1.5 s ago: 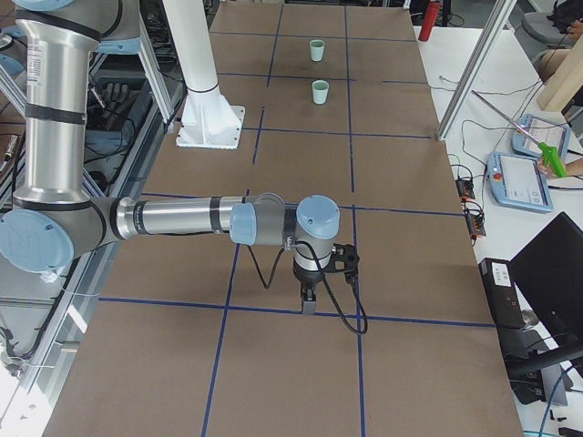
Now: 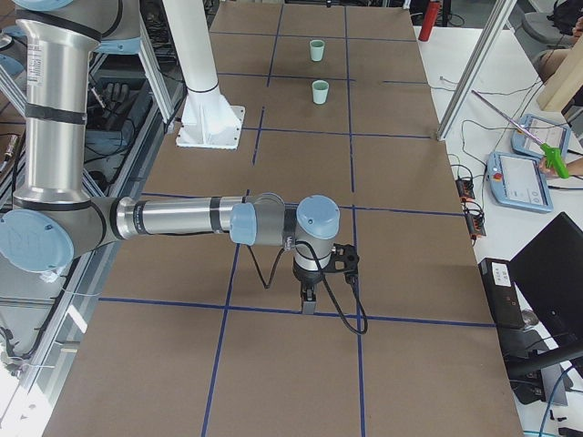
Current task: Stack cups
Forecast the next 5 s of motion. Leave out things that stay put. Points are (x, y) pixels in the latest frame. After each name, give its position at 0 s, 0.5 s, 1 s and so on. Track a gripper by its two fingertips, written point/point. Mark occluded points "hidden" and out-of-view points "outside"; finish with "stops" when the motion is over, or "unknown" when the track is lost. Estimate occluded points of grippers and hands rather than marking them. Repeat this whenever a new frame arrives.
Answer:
pale green cup: (317, 50) (317, 50) (317, 50) (317, 50) (318, 46) (321, 37) (324, 28) (329, 38) (326, 59) (323, 71) (322, 80)
right gripper: outside (322, 29)/(322, 25) (320, 35)/(320, 31) (318, 43)/(318, 40) (318, 42)/(318, 40) (321, 33)/(321, 31) (324, 24)/(324, 22) (328, 33)/(327, 31) (324, 53)/(323, 51) (322, 62)/(321, 60) (321, 68)/(320, 65)

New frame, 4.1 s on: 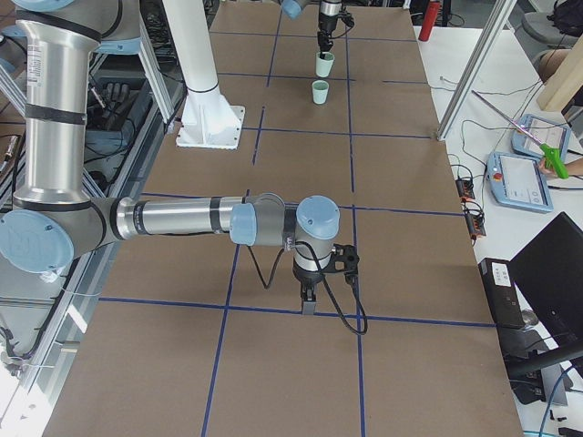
pale green cup: (324, 65) (323, 74) (322, 82) (321, 88) stops
right gripper: (322, 58)/(322, 56) (322, 64)/(321, 61) (321, 69)/(320, 66) (324, 68)/(323, 64) (334, 54)/(333, 50) (343, 43)/(342, 39) outside outside outside outside outside

